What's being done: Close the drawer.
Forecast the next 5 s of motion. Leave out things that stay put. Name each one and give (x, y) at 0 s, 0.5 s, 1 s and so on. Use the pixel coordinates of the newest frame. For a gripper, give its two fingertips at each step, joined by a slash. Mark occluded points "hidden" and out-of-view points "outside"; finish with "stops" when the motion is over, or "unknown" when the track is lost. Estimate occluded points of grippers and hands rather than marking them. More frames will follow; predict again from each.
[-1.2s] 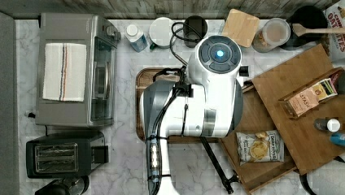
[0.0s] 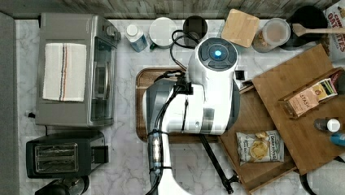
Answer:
robot gripper: (201, 79)/(201, 83) (201, 78)/(201, 83) (200, 78)/(200, 82) (199, 76)/(199, 81) (192, 85)/(192, 90) (184, 97)/(184, 101) (180, 115)/(181, 118) (185, 128)/(188, 130) (194, 141)/(197, 143) (205, 151)/(209, 153) (216, 149)/(219, 150)

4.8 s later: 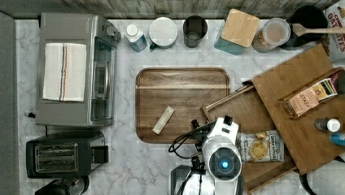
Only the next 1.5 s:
wooden drawer with black handle: (252, 137) (259, 134) (272, 127) (285, 119)
robot gripper: (212, 153)/(216, 154) (223, 145)/(226, 145) (239, 138)/(242, 139) (255, 132)/(258, 133)

